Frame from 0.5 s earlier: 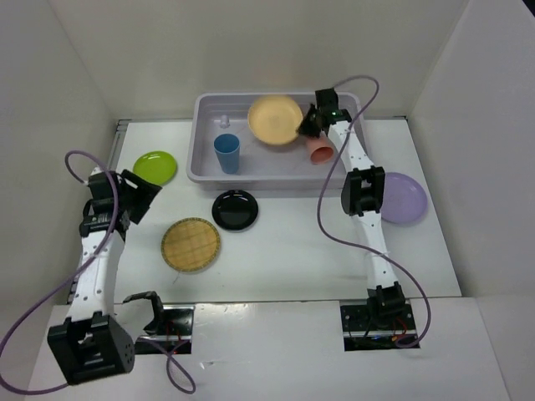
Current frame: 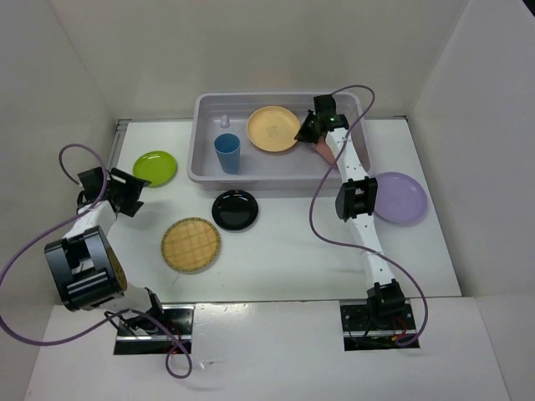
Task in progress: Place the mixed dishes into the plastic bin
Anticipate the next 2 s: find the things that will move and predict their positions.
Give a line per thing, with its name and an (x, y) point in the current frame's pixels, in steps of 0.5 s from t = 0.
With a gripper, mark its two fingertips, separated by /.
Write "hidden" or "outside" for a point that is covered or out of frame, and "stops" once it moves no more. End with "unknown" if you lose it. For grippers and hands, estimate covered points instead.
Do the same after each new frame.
green plate: (155, 168) (155, 168) (155, 168) (156, 167) (154, 124)
robot's left gripper: (141, 201)/(148, 182) (144, 201)/(151, 182) (145, 189)/(148, 174) (148, 184)/(149, 182) (134, 159)/(134, 159)
robot's right gripper: (296, 139)/(296, 139) (290, 134)/(304, 143) (294, 107)/(313, 119) (333, 43)/(358, 58) (366, 53)/(396, 69)

